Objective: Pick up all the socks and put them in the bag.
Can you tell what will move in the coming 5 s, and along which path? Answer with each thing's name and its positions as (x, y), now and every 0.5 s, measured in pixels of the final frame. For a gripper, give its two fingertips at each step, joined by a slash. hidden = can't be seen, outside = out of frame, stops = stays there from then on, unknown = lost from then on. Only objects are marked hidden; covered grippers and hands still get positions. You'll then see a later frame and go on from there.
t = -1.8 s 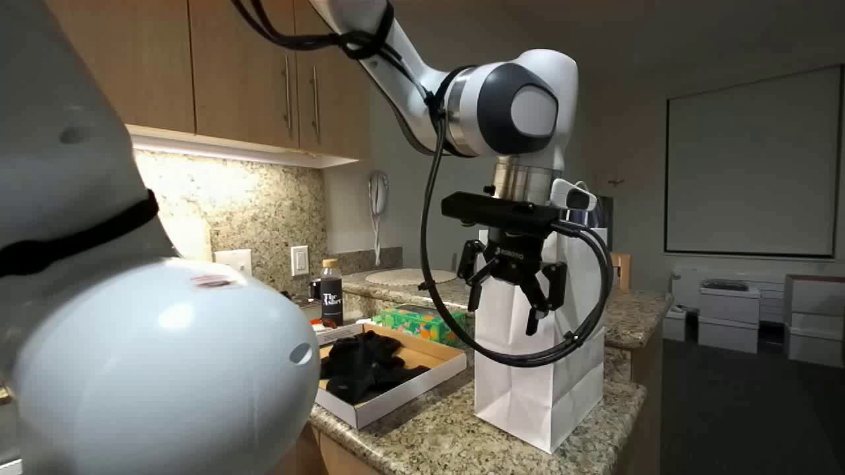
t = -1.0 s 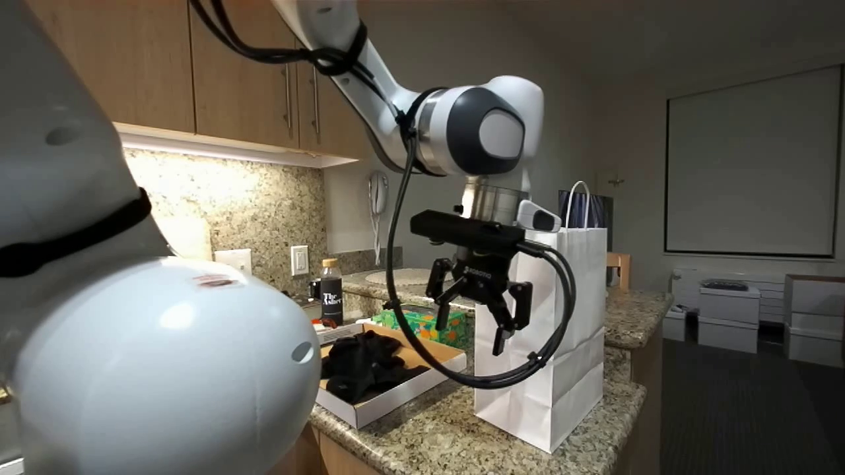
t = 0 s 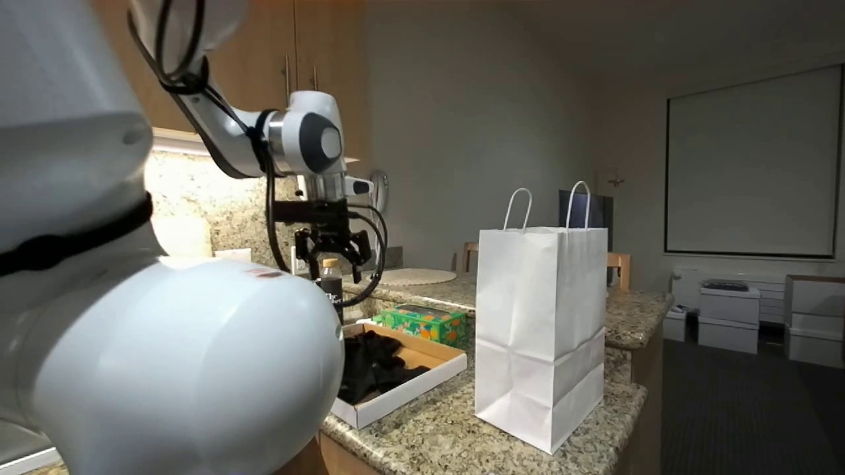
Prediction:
black sock: (371, 358) (371, 358) (371, 362) (375, 368) (371, 369) (367, 332) (381, 252) (437, 163) (518, 111) (577, 124) (567, 138)
black sock: (349, 389) (349, 389) (349, 389) (360, 395) (347, 401) (337, 405) stops
gripper: (356, 281)/(317, 279) (389, 312)/(355, 310) (387, 351)/(354, 351) (399, 358)/(382, 359) (378, 370)/(372, 369) (376, 326)/(370, 326) (387, 241)/(380, 241) (438, 141)/(431, 143) (546, 74)/(537, 77) (601, 127)/(590, 129) (576, 111)/(567, 113)

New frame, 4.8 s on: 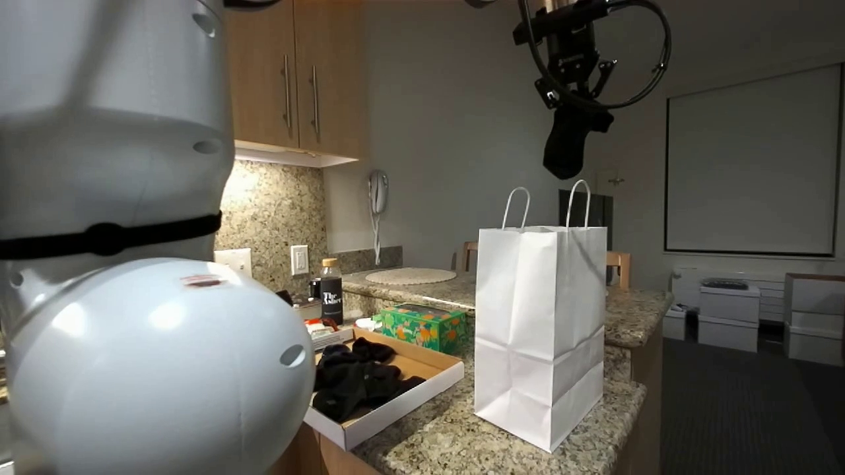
black sock: (572, 139) (560, 137) (553, 136) hidden hidden hidden hidden hidden hidden hidden hidden
gripper: (584, 126)/(574, 128) (572, 105)/(563, 107) (573, 119)/(548, 124) (566, 95)/(519, 104) (464, 116)/(421, 120) (416, 198)/(380, 198) (385, 297)/(352, 291) (374, 361)/(341, 352) (381, 386)/(346, 380) (381, 389)/(358, 385) (382, 388)/(376, 387)

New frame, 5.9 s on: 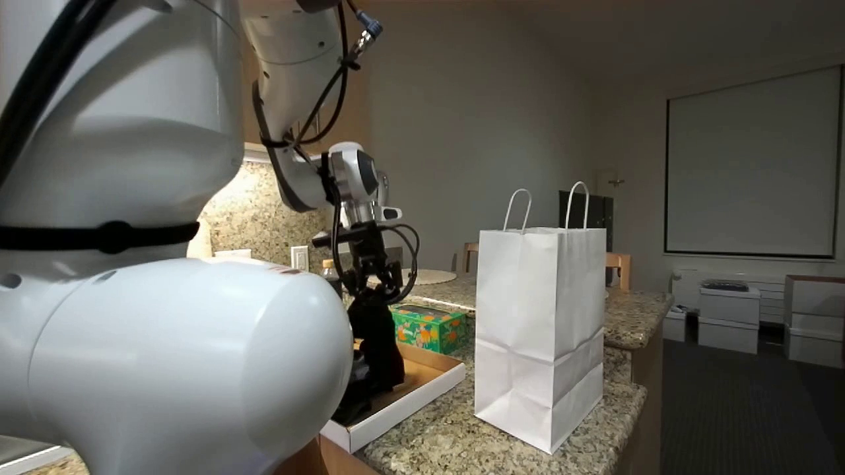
black sock: (376, 343) (378, 229) (407, 140) (473, 102) (525, 130) (540, 162) (530, 198) (518, 227) hidden hidden hidden
gripper: (383, 308)/(378, 309) (390, 214)/(385, 215) (419, 126)/(415, 128) (489, 84)/(485, 86) (543, 116)/(538, 118) (557, 151)/(552, 152) (559, 171)/(552, 172) (573, 166)/(542, 171) (577, 154)/(530, 162) (496, 149)/(454, 154) (429, 198)/(393, 200)

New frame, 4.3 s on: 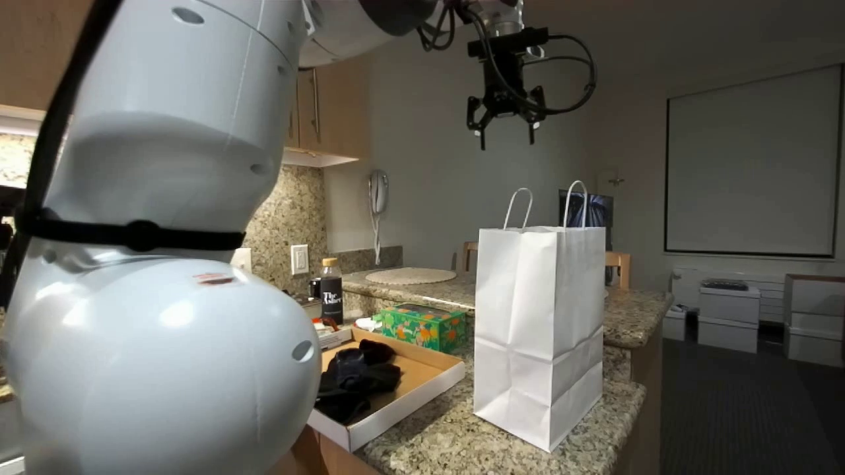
dark navy sock: (345, 371) (345, 371) (345, 371) (345, 371) (345, 371) (345, 371) (346, 373) (348, 375) (349, 378) (351, 372) (359, 295)
black sock: (372, 354) (372, 354) (372, 354) (372, 354) (372, 354) (372, 354) (372, 354) (371, 355) (370, 356) (366, 357) (355, 360)
gripper: (530, 145)/(486, 151) (445, 179)/(407, 182) (401, 243)/(368, 241) (394, 254)/(361, 251) (388, 263)/(356, 261) (374, 300)/(341, 296) (363, 350)/(331, 345) (363, 371)/(334, 368) (358, 370)/(346, 369) (357, 361)/(352, 360) (368, 284)/(362, 284)

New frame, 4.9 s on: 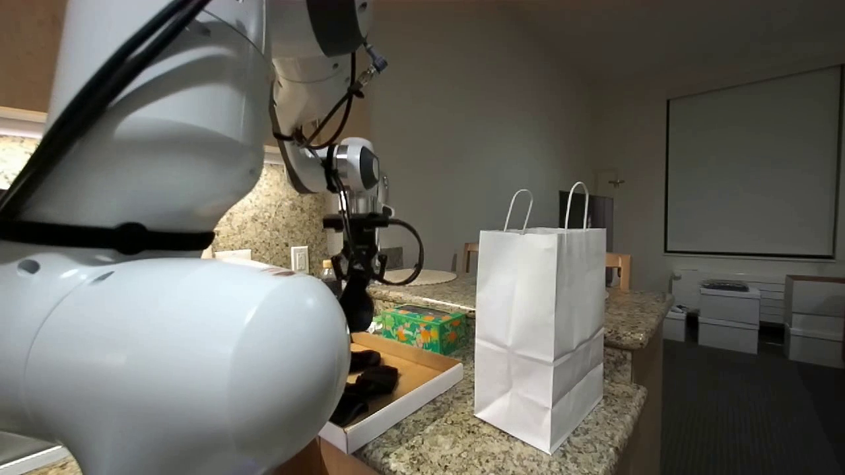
dark navy sock: (354, 307) (395, 213) (469, 156) (540, 106) hidden hidden hidden hidden hidden hidden hidden
gripper: (364, 295)/(359, 295) (405, 208)/(400, 208) (470, 128)/(465, 129) (560, 98)/(553, 99) (564, 163)/(557, 163) (577, 160)/(553, 161) (545, 136)/(503, 138) (455, 167)/(418, 167) (424, 251)/(389, 248) (400, 344)/(366, 338) (388, 391)/(360, 385)

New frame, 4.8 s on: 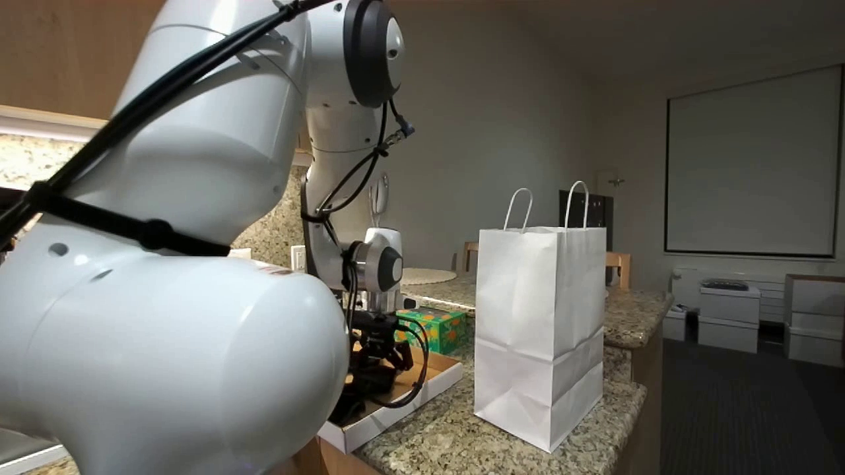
black sock: (372, 381) (371, 365) (369, 348) (369, 326) (394, 224) (434, 142) (501, 112) (522, 150) hidden hidden hidden
gripper: (392, 386)/(358, 380) (389, 387)/(371, 384) (366, 370)/(363, 369) (375, 304)/(371, 304) (398, 203)/(393, 203) (437, 111)/(433, 112) (504, 87)/(500, 87) (524, 129)/(519, 130) (534, 141)/(511, 141) (502, 130)/(460, 129) (437, 179)/(398, 176)

